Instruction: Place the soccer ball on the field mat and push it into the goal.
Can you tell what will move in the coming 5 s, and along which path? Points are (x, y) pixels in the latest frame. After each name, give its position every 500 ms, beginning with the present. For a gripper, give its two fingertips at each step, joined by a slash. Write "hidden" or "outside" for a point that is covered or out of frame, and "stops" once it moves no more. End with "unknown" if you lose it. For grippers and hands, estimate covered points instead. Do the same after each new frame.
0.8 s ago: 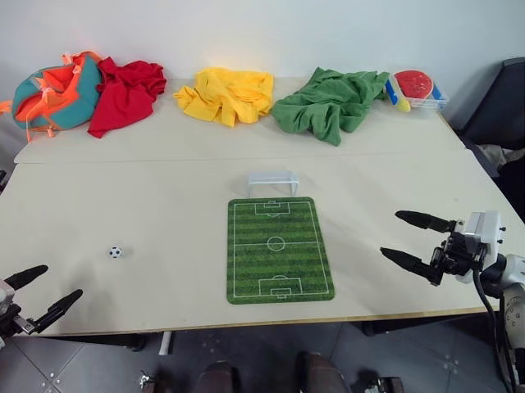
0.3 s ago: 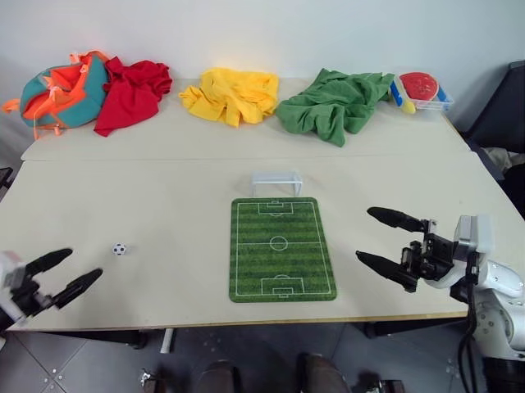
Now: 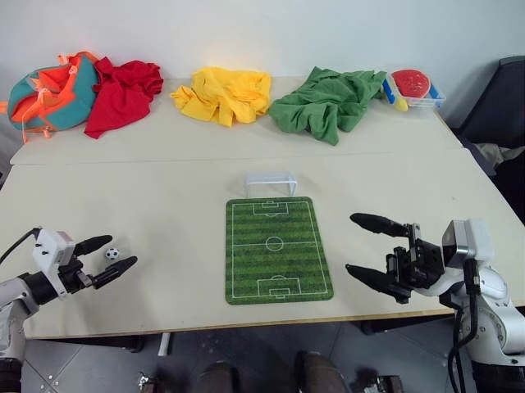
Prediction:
small black and white soccer ball: (116, 251) (116, 251) (149, 240) (206, 255) (263, 271) (297, 282) stops
left gripper: (112, 237)/(137, 259) (116, 238)/(135, 255) (158, 235)/(163, 244) (215, 250)/(219, 261) (271, 266)/(275, 279) (306, 274)/(309, 290) (309, 265)/(312, 288) (312, 256)/(316, 287) (256, 297)/(258, 309) (280, 322)/(281, 330) (302, 302)/(304, 309)
right gripper: (349, 217)/(345, 266) (349, 241)/(348, 291) (360, 234)/(354, 285) (389, 254)/(385, 307) (419, 273)/(416, 329) (432, 285)/(429, 342) (420, 283)/(419, 339) (409, 281)/(409, 336) (413, 266)/(410, 317) (409, 266)/(408, 316) (404, 275)/(404, 327)

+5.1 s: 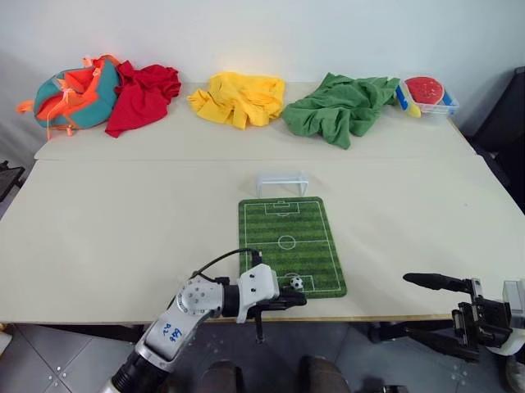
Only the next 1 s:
small black and white soccer ball: (296, 282) (286, 237) (277, 192)
left gripper: (305, 296)/(307, 302) (250, 251)/(252, 257) (194, 206)/(198, 211)
right gripper: (403, 277)/(404, 330) (410, 260)/(400, 304) (417, 242)/(395, 279)

